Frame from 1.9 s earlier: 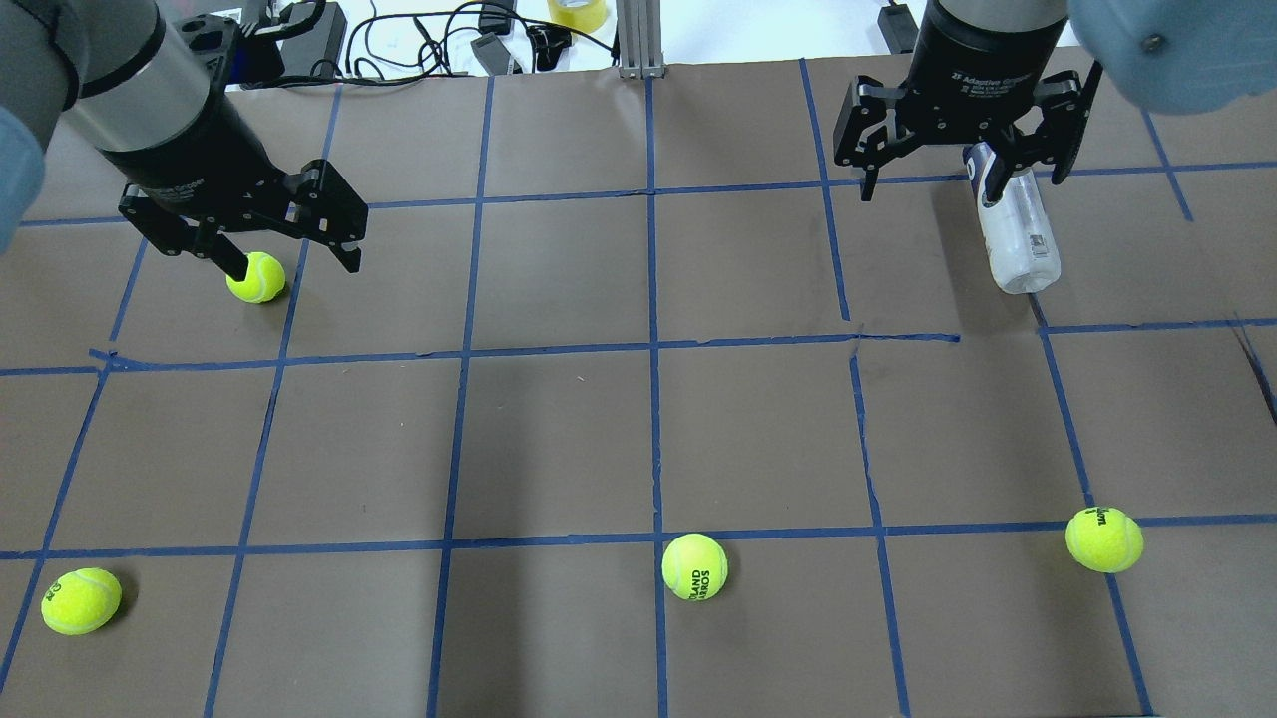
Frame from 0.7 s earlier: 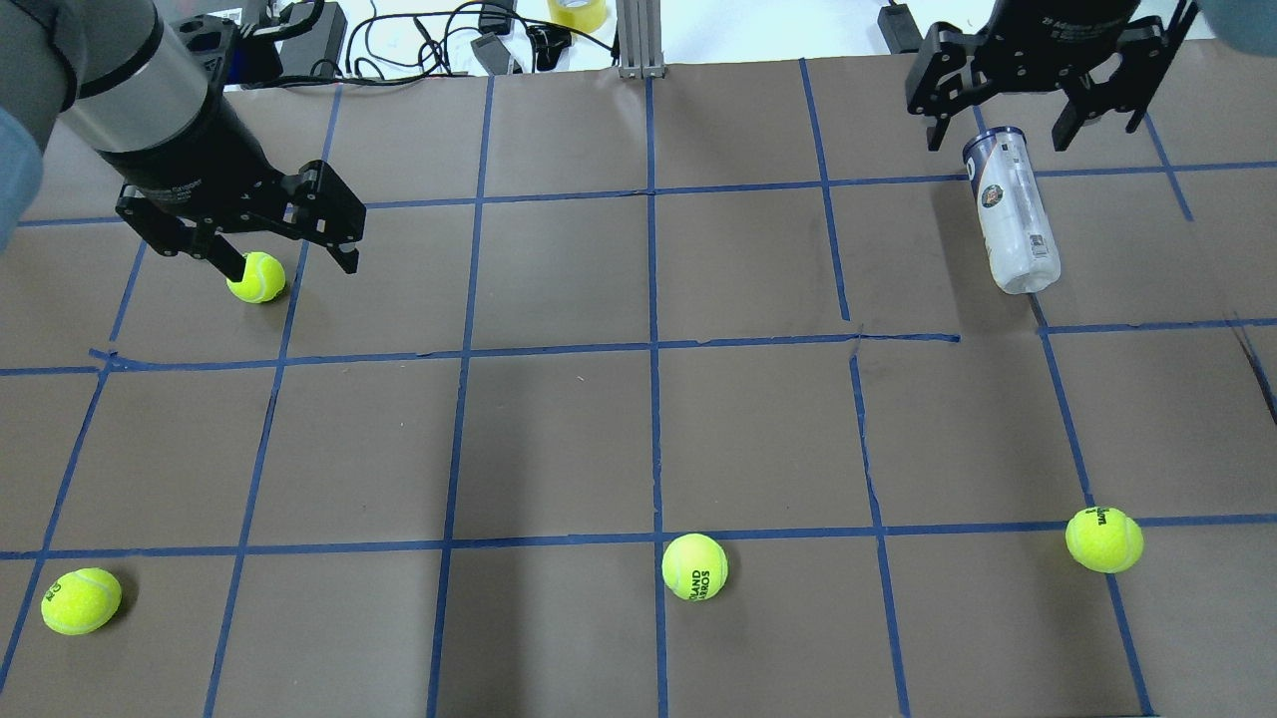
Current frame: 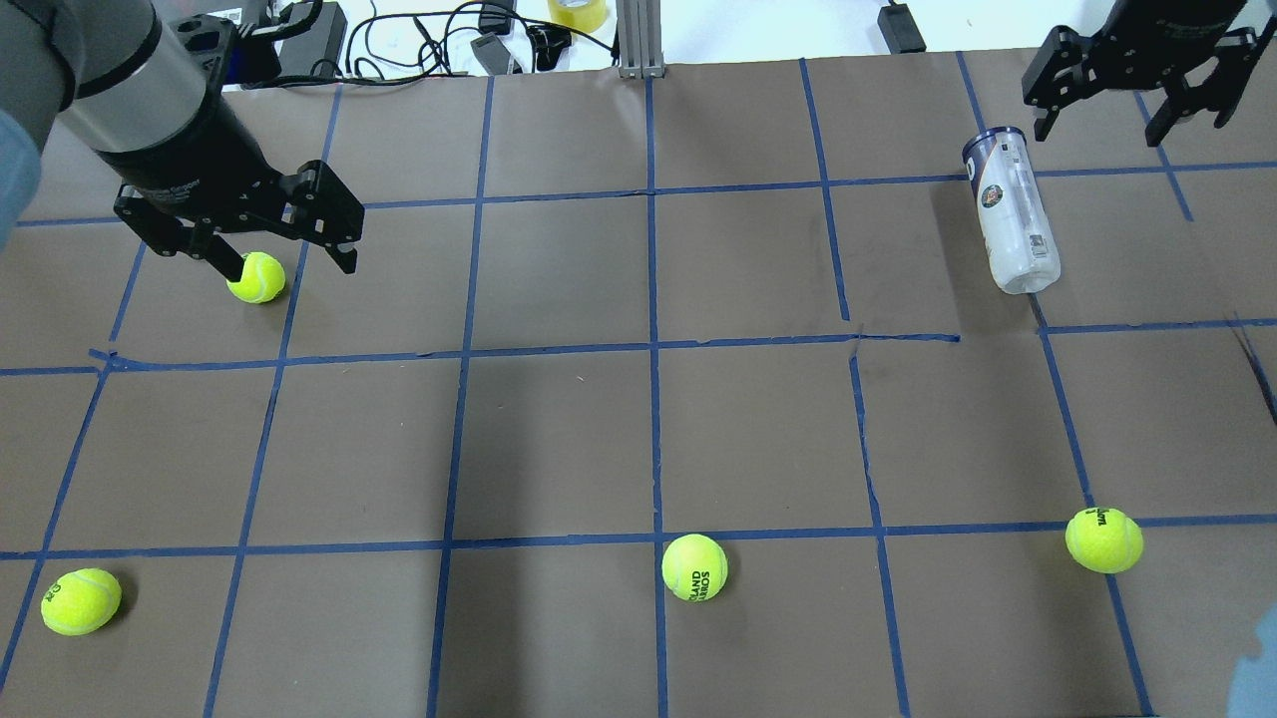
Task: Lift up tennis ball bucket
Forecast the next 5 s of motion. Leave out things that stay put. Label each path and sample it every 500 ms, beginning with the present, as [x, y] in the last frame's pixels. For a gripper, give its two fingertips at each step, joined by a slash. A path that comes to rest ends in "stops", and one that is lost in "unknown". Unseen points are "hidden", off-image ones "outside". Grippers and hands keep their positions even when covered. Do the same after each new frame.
white and blue tennis ball can: [1012, 209] [1012, 209] [1012, 209] [1012, 209] [992, 204] [883, 192] [710, 216] [596, 240] [543, 265] [544, 262] [560, 259]
robot's left gripper: [245, 274]/[349, 265] [245, 274]/[349, 265] [246, 274]/[350, 265] [246, 273]/[350, 264] [244, 270]/[347, 261] [234, 265]/[338, 254] [186, 242]/[288, 238] stops
robot's right gripper: [1044, 133]/[1147, 138] [1020, 178]/[1103, 178] [998, 206]/[1070, 201] [975, 226]/[1040, 222] [969, 226]/[1013, 222] [854, 216]/[894, 203] [696, 247]/[726, 219] [604, 269]/[622, 233] [553, 298]/[563, 260] [556, 296]/[559, 257] [576, 288]/[575, 246]

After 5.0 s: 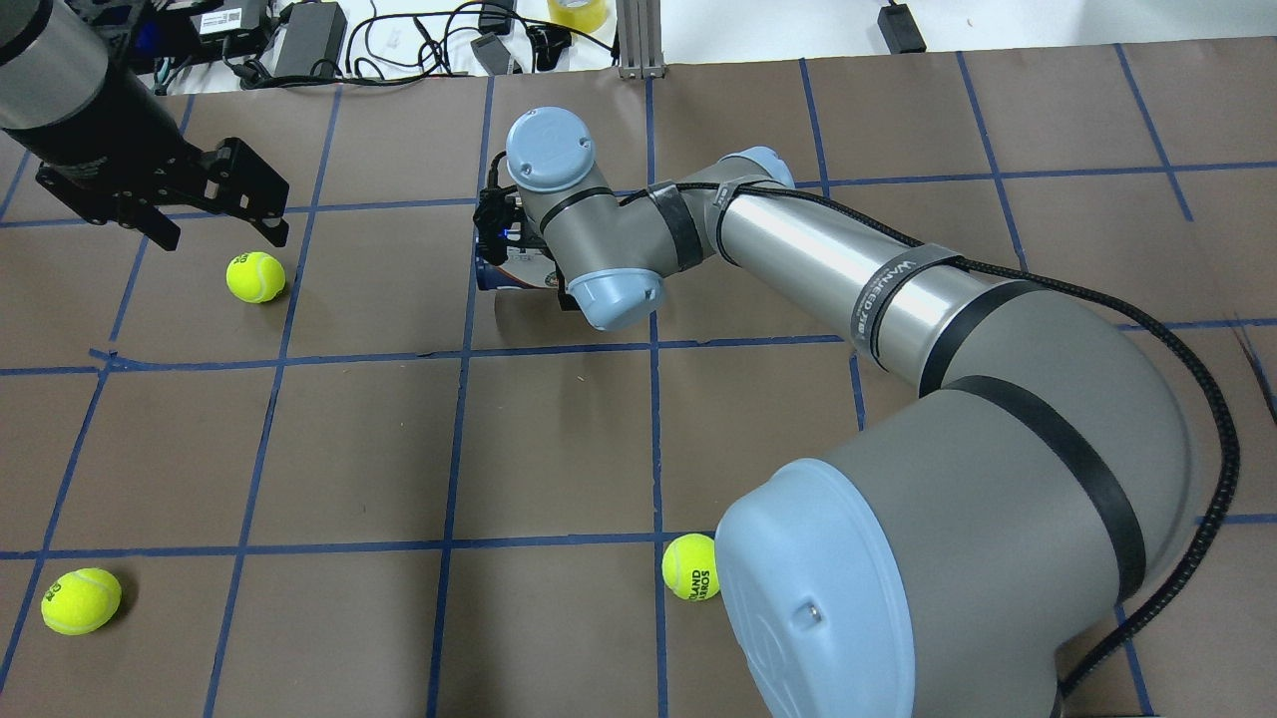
robot's left gripper: [180, 242]/[281, 238] [181, 243]/[282, 239] [182, 245]/[282, 241] [234, 232]/[323, 223] [333, 228]/[402, 210] [399, 224]/[455, 198] [438, 233]/[485, 201] [463, 249]/[505, 213] [477, 259]/[517, 221] [494, 261]/[532, 226] [510, 248]/[527, 232]
robot's right gripper: [576, 288]/[575, 246] [577, 299]/[577, 240] [596, 240]/[600, 172] [690, 180]/[724, 109] [809, 200]/[887, 149] [859, 205]/[964, 181] [859, 143]/[971, 132] stops

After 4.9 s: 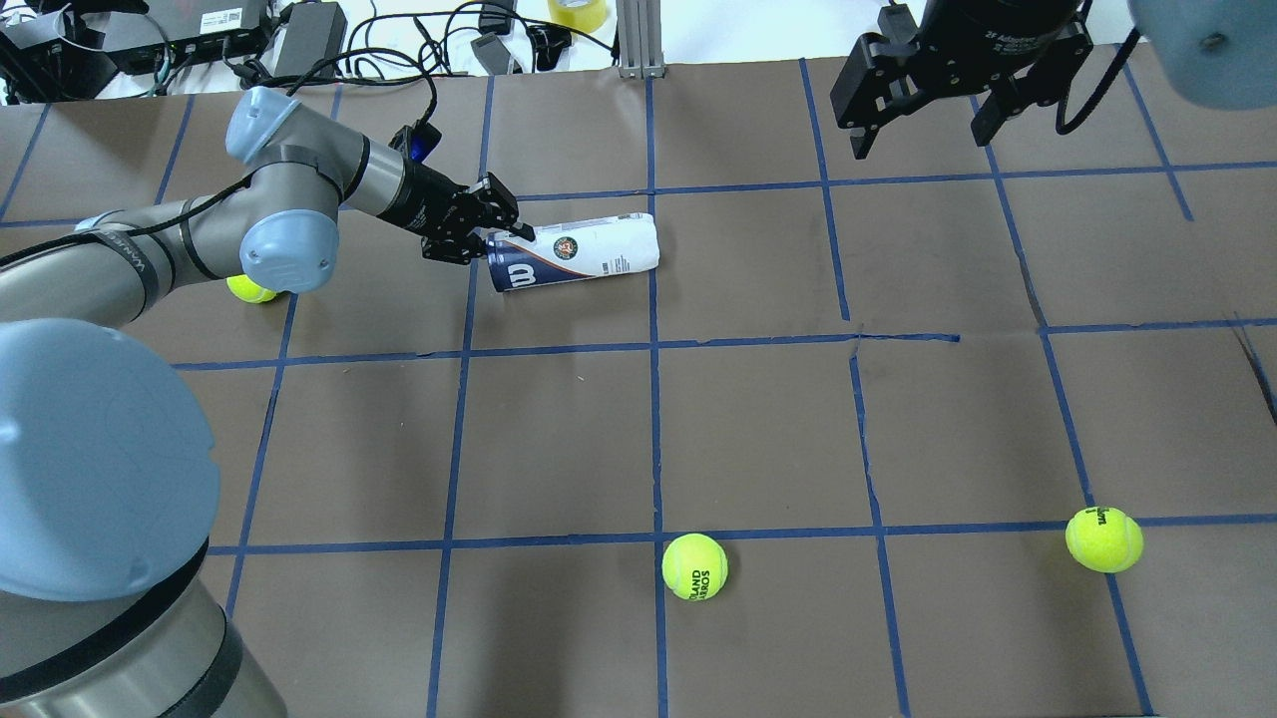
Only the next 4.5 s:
white and blue tennis ball can: [573, 251] [540, 226] [501, 200] [509, 201] [517, 201] stops
robot's left gripper: [508, 255]/[531, 233] [500, 204]/[507, 197] [491, 152]/[491, 152] [511, 158]/[511, 158] [528, 160]/[528, 160] [528, 179]/[546, 178] [521, 175]/[583, 165] [489, 141]/[572, 124] [371, 129]/[468, 119] [264, 184]/[368, 174]

